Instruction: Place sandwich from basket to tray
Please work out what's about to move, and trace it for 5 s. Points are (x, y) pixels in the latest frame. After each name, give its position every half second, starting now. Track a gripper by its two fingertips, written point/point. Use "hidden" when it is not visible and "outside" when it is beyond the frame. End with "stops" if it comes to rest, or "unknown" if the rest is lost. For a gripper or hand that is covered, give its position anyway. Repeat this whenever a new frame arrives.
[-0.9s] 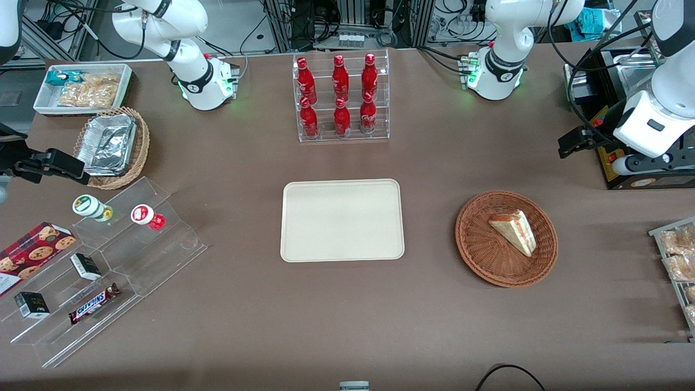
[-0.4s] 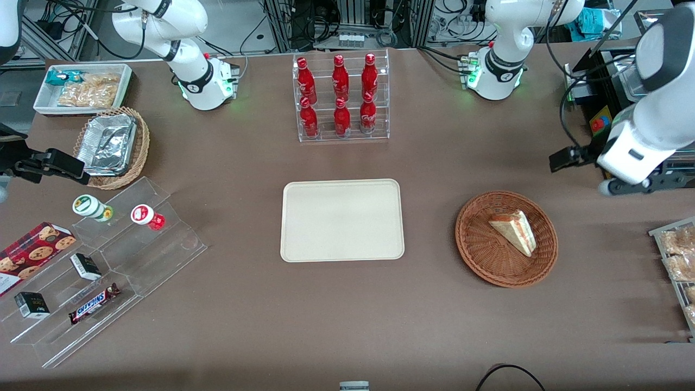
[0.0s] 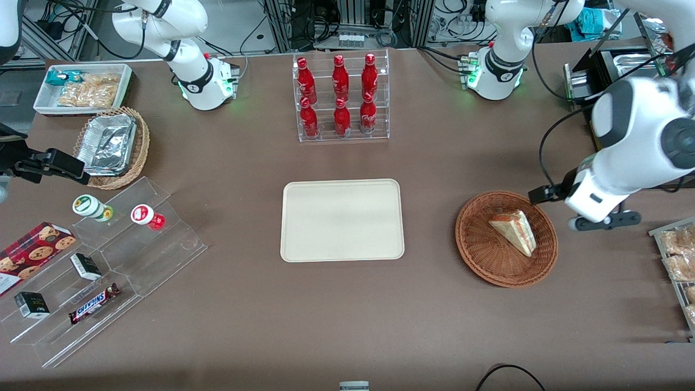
triangular sandwich: (515, 231) (515, 231) (515, 231) (515, 231) (514, 233) (500, 235) (454, 233) (429, 231) hidden (345, 220) (344, 222)
gripper: (534, 201)/(569, 196) (519, 219)/(547, 209) (523, 230)/(536, 205) (516, 240)/(527, 214) (513, 237)/(519, 222) (521, 228)/(523, 224) (477, 230)/(481, 228) (402, 222)/(407, 221) (354, 208)/(358, 207) (348, 210)/(352, 209) (345, 216)/(349, 215)

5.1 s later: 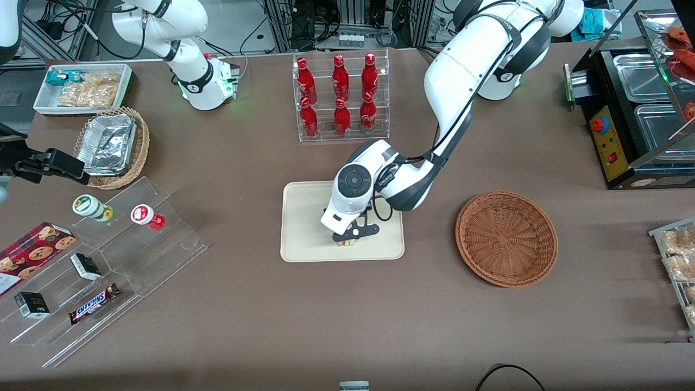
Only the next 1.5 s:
gripper: (343, 217)/(350, 216) (333, 220)/(361, 214) (370, 205)/(403, 195) (456, 190)/(491, 182)

